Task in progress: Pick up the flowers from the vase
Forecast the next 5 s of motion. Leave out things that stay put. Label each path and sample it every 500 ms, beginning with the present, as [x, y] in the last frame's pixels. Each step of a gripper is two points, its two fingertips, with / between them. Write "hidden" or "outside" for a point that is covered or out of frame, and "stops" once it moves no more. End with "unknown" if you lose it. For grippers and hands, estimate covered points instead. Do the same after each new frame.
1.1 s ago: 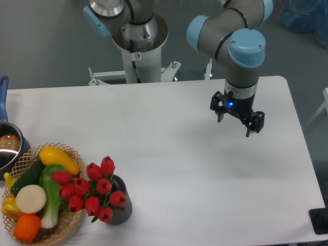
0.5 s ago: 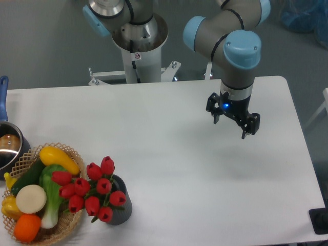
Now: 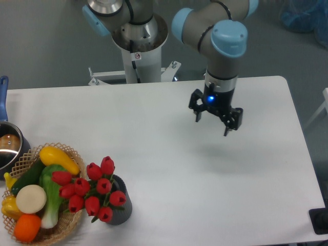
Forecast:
red tulip bouquet: [92, 191] [92, 191] [92, 191] [92, 191] [92, 191] [91, 190] [90, 189] [88, 187] [86, 181] [88, 175] [99, 167]
gripper: [227, 132]/[201, 120] [187, 134]/[162, 118] [158, 139]/[134, 122] [141, 163]/[118, 143] [132, 186]/[106, 164] [117, 192]/[93, 170] [99, 185]/[98, 183] [100, 182]/[100, 182] [94, 175]/[94, 175] [97, 171]/[97, 171] [105, 167]/[105, 167]

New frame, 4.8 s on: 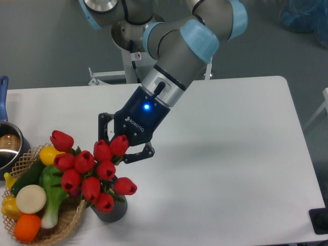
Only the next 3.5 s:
red tulip bouquet: [93, 171] [111, 159] [146, 146] [180, 133] [191, 128] [196, 133] [200, 143] [202, 159]
gripper: [102, 168]/[102, 168] [116, 158]/[116, 158] [152, 144]/[152, 144] [181, 137]/[181, 137] [199, 131]/[199, 131] [205, 132]/[205, 132] [211, 135]/[211, 135] [214, 149]/[214, 149]

